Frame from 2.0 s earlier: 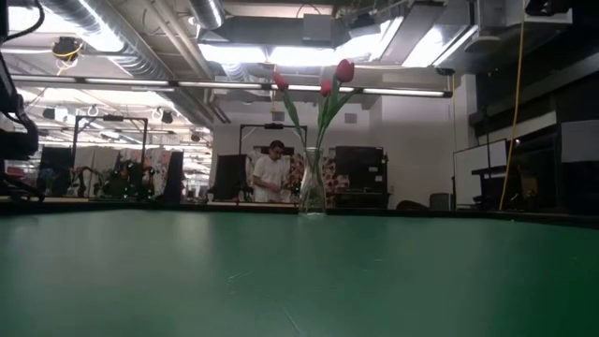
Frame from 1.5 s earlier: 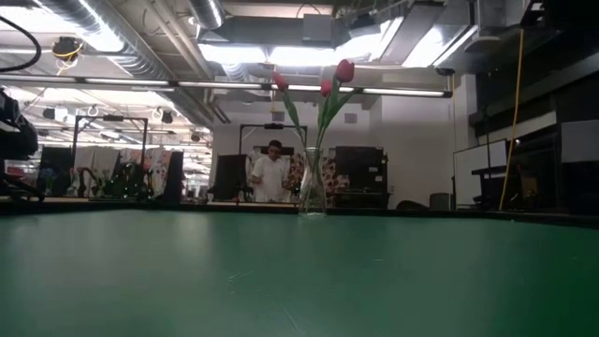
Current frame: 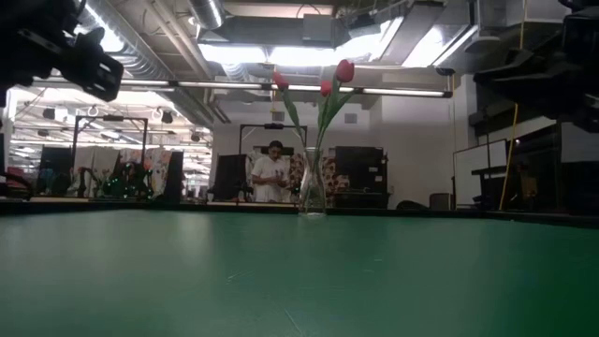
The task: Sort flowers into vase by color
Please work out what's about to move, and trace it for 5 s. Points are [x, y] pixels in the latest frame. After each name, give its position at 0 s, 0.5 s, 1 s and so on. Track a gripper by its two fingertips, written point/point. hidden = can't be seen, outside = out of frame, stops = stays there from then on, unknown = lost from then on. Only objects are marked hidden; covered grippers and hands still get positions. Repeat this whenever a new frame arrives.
left gripper: [80, 22]/[103, 29] [89, 31]/[122, 43] [94, 37]/[126, 48] [92, 34]/[122, 43] [101, 33]/[128, 48] [124, 41]/[149, 68] [140, 56]/[157, 81] [153, 68]/[164, 91] stops
right gripper: [474, 77]/[481, 81] [470, 99]/[480, 103] [474, 86]/[483, 90] [484, 54]/[491, 57] [489, 44]/[496, 48] [488, 67]/[495, 72] stops

